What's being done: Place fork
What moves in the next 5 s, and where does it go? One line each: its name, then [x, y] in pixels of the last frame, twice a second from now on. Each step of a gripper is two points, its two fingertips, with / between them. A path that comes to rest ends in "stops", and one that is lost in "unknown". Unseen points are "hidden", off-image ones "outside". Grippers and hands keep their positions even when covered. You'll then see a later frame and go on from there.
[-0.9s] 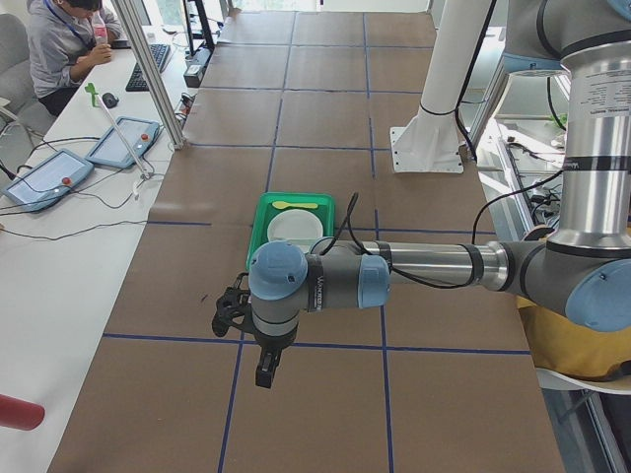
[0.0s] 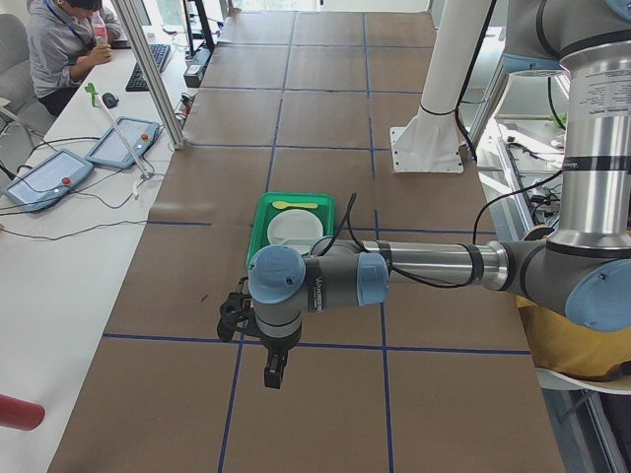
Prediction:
pale green plastic fork: [294, 239] [294, 239] [294, 239] [294, 239] [294, 239] [294, 239] [294, 239] [290, 237] [286, 235] [283, 239] [280, 253]
black robot gripper: [272, 388]/[275, 381] [267, 331]/[269, 326] [266, 281]/[268, 276] [274, 247]/[276, 242] [280, 245]/[282, 240] [285, 246]/[286, 241] [288, 246]/[289, 240] [285, 243]/[285, 237] [282, 239]/[282, 234] [279, 242]/[279, 238] [276, 256]/[276, 252]

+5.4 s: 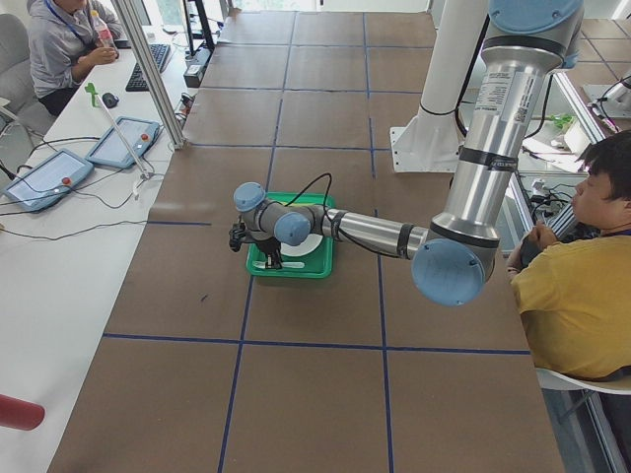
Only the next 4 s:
black robot gripper: [274, 268]/[274, 264] [274, 267]/[274, 263] [272, 270]/[273, 265] [250, 286]/[251, 280] [236, 317]/[237, 310] [232, 353]/[235, 347] [240, 363]/[243, 356] [250, 367]/[253, 360] [257, 371]/[260, 364]

